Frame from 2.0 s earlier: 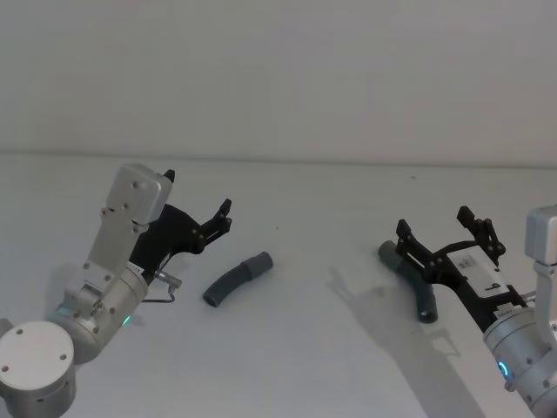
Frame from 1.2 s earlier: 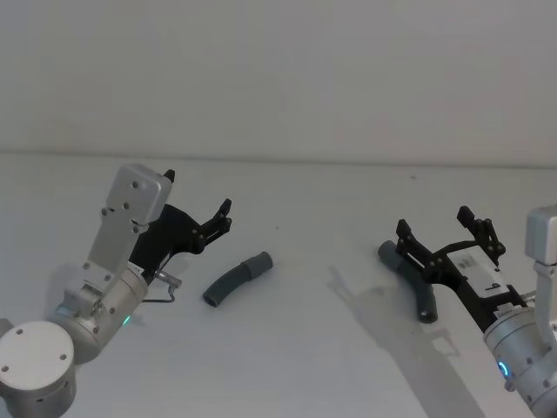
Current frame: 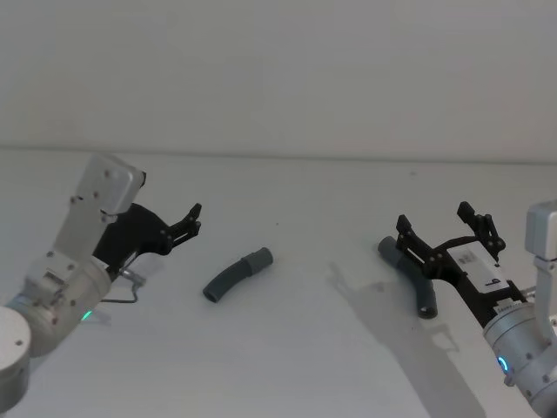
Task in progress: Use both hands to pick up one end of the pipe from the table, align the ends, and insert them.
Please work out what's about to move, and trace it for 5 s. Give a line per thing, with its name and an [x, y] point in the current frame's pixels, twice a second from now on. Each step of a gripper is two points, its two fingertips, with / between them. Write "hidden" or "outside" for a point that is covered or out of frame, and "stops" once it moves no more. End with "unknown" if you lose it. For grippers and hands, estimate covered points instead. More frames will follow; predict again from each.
robot's left gripper: [142, 176]/[195, 209] [147, 187]/[194, 227] [177, 193]/[217, 239] [196, 207]/[233, 249] [207, 218]/[242, 258] [216, 228]/[249, 266] [225, 236]/[257, 273] [230, 240]/[261, 274] [238, 248]/[256, 267] [241, 252]/[252, 264] [241, 251]/[253, 264]
robot's right gripper: [404, 227]/[462, 214] [404, 227]/[462, 214] [404, 227]/[462, 214] [404, 227]/[462, 214] [404, 227]/[462, 214] [404, 227]/[462, 214] [404, 227]/[462, 214] [404, 227]/[462, 214] [404, 227]/[462, 214] [404, 227]/[462, 214] [395, 240]/[450, 221]

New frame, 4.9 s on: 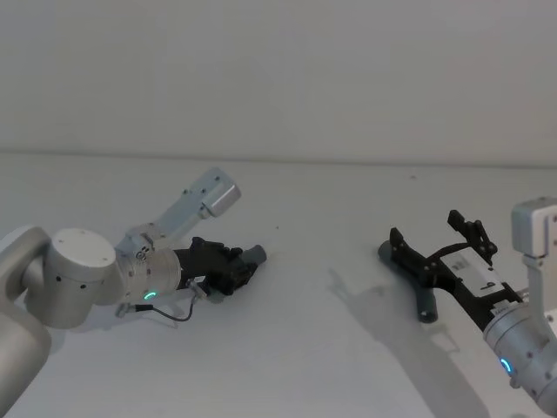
gray hose with white connector: [239, 269] [239, 269] [239, 269] [239, 268] [239, 266] [239, 265] [239, 265] [239, 267] [240, 268] [241, 256] [242, 236]
gray corrugated hose: [411, 278] [411, 278] [411, 278] [411, 277] [411, 275] [411, 273] [411, 273] [410, 276] [411, 274] [422, 253] [436, 231]
robot's left gripper: [241, 251]/[253, 264] [241, 251]/[253, 264] [241, 251]/[253, 264] [241, 251]/[253, 264] [241, 251]/[253, 264] [241, 251]/[253, 264] [241, 251]/[253, 264] [241, 252]/[253, 264] [241, 252]/[253, 264] [244, 239]/[256, 253] [246, 217]/[256, 233]
robot's right gripper: [397, 236]/[452, 218] [397, 257]/[448, 236] [406, 265]/[454, 246] [400, 275]/[446, 253] [393, 279]/[437, 258] [391, 282]/[434, 263] [393, 284]/[431, 268] [403, 280]/[421, 273] [407, 280]/[419, 275] [417, 253]/[429, 248] [436, 227]/[449, 219]

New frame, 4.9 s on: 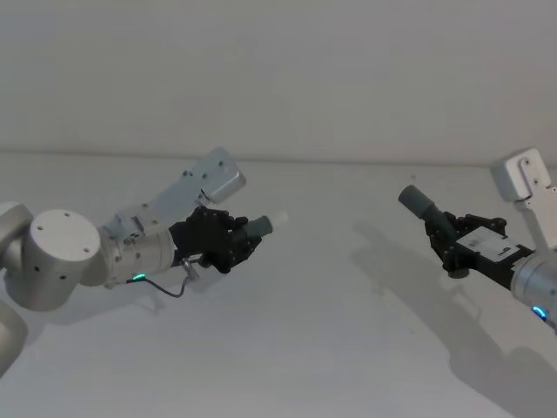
gray hose with white connector: [242, 237] [240, 232] [242, 229] [258, 235] [259, 242] [258, 243] [259, 241] [261, 238] [264, 234] [268, 235] [271, 237]
gray corrugated hose: [438, 228] [431, 240] [420, 254] [393, 273] [384, 275] [379, 273] [380, 271] [382, 268] [386, 261] [390, 257] [390, 255]
robot's left gripper: [247, 221]/[257, 237] [245, 210]/[253, 228] [251, 211]/[256, 231] [270, 219]/[273, 240] [274, 225]/[276, 247] [274, 227]/[275, 249] [275, 226]/[277, 248] [276, 225]/[278, 246] [280, 224]/[282, 245] [284, 224]/[285, 246] [288, 226]/[289, 248]
robot's right gripper: [432, 229]/[445, 222] [439, 237]/[451, 226] [419, 260]/[427, 246] [393, 280]/[399, 264] [383, 282]/[388, 266] [377, 281]/[383, 265] [374, 280]/[380, 263] [380, 277]/[385, 261] [384, 274]/[390, 257] [389, 270]/[395, 254] [389, 267]/[395, 251]

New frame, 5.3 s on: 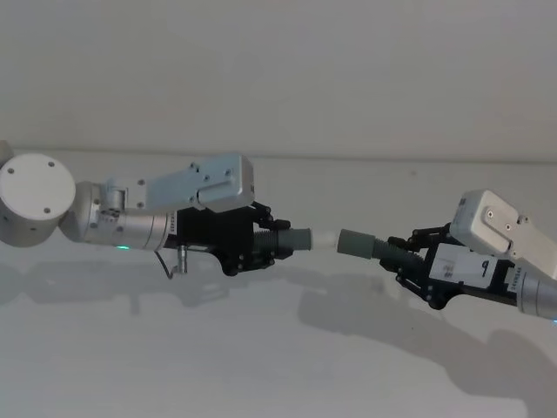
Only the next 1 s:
robot's right gripper: [388, 265]/[394, 248] [382, 262]/[388, 245] [375, 262]/[381, 245]

